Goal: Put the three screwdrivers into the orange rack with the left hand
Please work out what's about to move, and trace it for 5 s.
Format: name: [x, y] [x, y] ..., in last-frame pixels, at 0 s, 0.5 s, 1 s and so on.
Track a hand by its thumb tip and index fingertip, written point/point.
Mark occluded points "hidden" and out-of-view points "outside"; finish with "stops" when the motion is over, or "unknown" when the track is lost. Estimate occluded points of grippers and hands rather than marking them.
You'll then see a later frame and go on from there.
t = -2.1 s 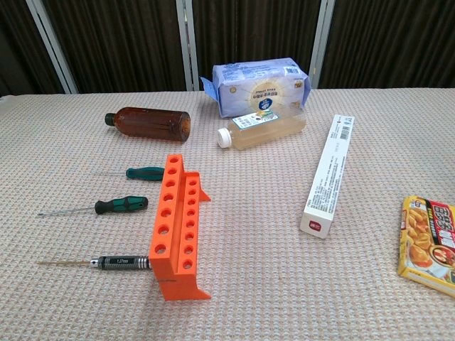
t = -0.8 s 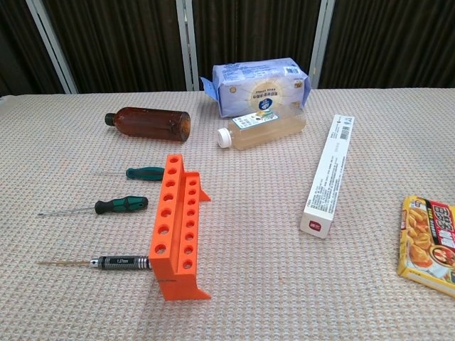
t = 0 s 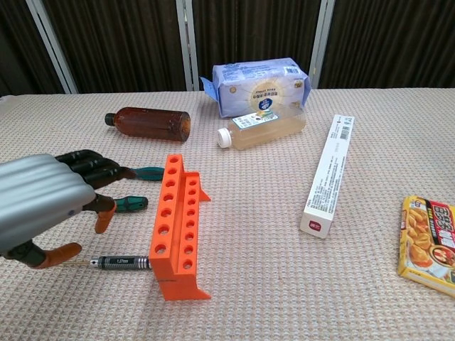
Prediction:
black and silver screwdriver: [105, 263] [105, 263] [105, 263] [101, 260] [86, 248] [79, 246] [76, 245] [78, 245] [82, 244] [92, 228] [98, 192]
left robot hand: [79, 247]/[100, 231] [118, 274]/[139, 247] [126, 278]/[143, 250] [122, 274]/[136, 253] [104, 258]/[115, 246] [92, 251]/[112, 235] [102, 255]/[116, 240] [99, 262]/[110, 246] [105, 260]/[112, 249] [106, 239]/[114, 225] [91, 183]/[102, 164]

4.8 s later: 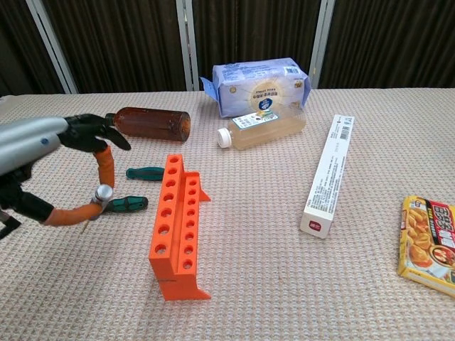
black and silver screwdriver: [97, 205] [98, 173] [124, 161] [135, 165] [137, 163] [138, 166] [144, 181] [146, 216] [148, 229] [150, 235] [152, 238]
left robot hand: [100, 207]/[107, 188] [79, 146]/[94, 128] [103, 123]/[118, 107] [116, 126]/[130, 111] [120, 124]/[133, 108] [121, 128]/[135, 111] [129, 144]/[141, 128] [134, 189]/[146, 170] [137, 206]/[148, 186] [141, 213]/[152, 193] [146, 218]/[156, 198]

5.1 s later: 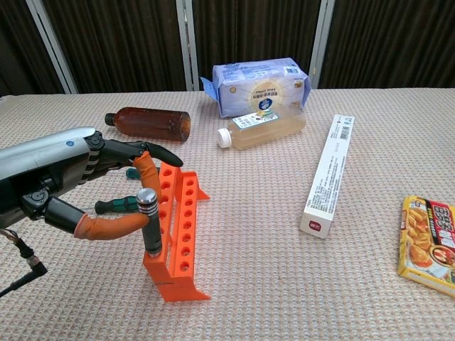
black and silver screwdriver: [153, 238] [152, 240] [149, 248] [151, 245] [155, 243] stops
left robot hand: [146, 219]/[156, 198] [144, 222]/[155, 200] [138, 236]/[149, 214] [135, 232]/[154, 194] [123, 215]/[156, 144] [97, 177]/[121, 116] [85, 168]/[99, 146] [103, 195]/[119, 173] [119, 211]/[135, 190] [124, 216]/[137, 195] [125, 212]/[137, 193]

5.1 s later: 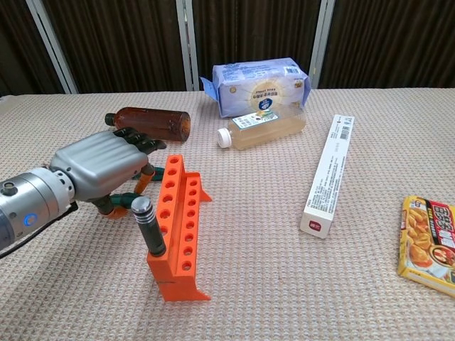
black and silver screwdriver: [155, 243] [155, 243] [155, 243] [155, 243] [155, 243] [154, 243] [143, 245] [129, 246] [141, 243] [159, 242] [156, 242]
large green and black screwdriver: [105, 201] [108, 170] [103, 129] [133, 112] [142, 120] [145, 142] [144, 174] [143, 193] [155, 190] [169, 196] [165, 200]
orange rack: [175, 229] [175, 229] [175, 229] [175, 229] [175, 229] [174, 230] [170, 231] [164, 231] [169, 230] [177, 230] [176, 230]
left robot hand: [125, 211]/[137, 193] [115, 167]/[120, 140] [97, 108]/[104, 81] [124, 85]/[134, 58] [136, 96]/[144, 69] [139, 120]/[147, 93] [138, 156]/[145, 128] [140, 177]/[147, 149] [154, 175]/[161, 145] [169, 182]/[175, 153] [165, 188]/[171, 158]

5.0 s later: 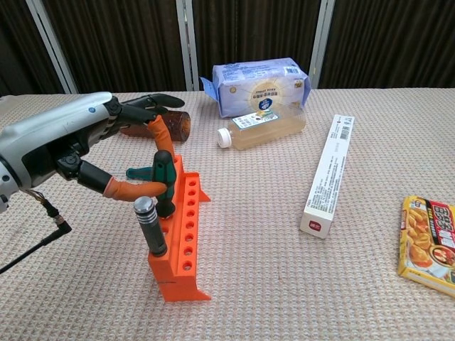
small teal screwdriver: [138, 173] [138, 173] [138, 173] [138, 173] [138, 173] [138, 173] [138, 173] [138, 173] [139, 173] [140, 162] [141, 121]
left robot hand: [165, 188]/[171, 158] [159, 185]/[177, 143] [137, 153]/[159, 97] [105, 115]/[116, 99] [121, 145]/[140, 125] [142, 164]/[164, 146] [149, 179]/[171, 160] [149, 184]/[167, 166] [150, 182]/[163, 167] [149, 167]/[160, 153] [144, 111]/[147, 94]

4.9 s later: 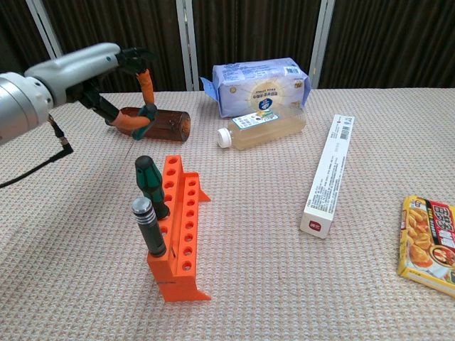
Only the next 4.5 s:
small teal screwdriver: [141, 127] [141, 97] [157, 102] [159, 115] [160, 129] [163, 143] [165, 155] [168, 158] stops
left robot hand: [147, 121]/[150, 104] [132, 72]/[136, 55] [148, 75]/[152, 58] [151, 89]/[156, 73] [153, 105]/[157, 89] [158, 122]/[162, 105] [160, 135]/[165, 118] [160, 138]/[171, 104] [132, 124]/[148, 76] [89, 109]/[109, 71]

